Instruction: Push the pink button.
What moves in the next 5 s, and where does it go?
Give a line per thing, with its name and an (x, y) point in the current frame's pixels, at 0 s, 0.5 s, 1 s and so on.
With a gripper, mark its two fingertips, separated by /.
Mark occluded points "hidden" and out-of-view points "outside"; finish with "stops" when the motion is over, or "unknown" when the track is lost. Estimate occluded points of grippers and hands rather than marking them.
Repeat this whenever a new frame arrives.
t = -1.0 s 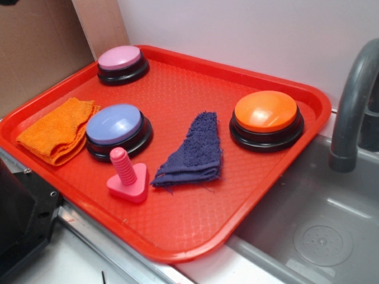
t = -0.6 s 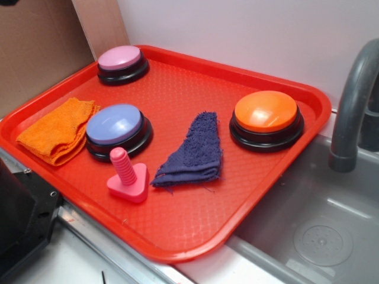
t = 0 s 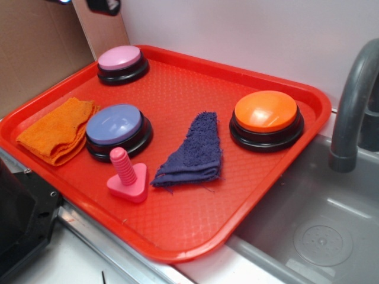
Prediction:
robot's right gripper: (70, 5)/(109, 13) (83, 35)/(120, 36) (92, 53)/(128, 55) (97, 63)/(133, 64) (98, 65)/(133, 67) (100, 70)/(135, 72) (102, 66)/(137, 68) (98, 39)/(134, 37) (106, 55)/(141, 55) (107, 61)/(142, 63) (97, 29)/(133, 36)

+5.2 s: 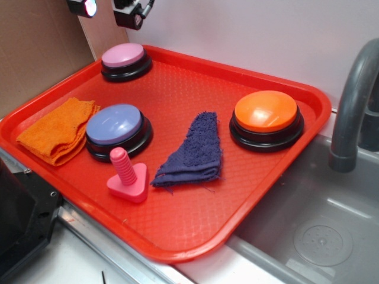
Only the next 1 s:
robot's right gripper: (94, 16)/(131, 25) (91, 3)/(127, 10) (89, 4)/(124, 12)

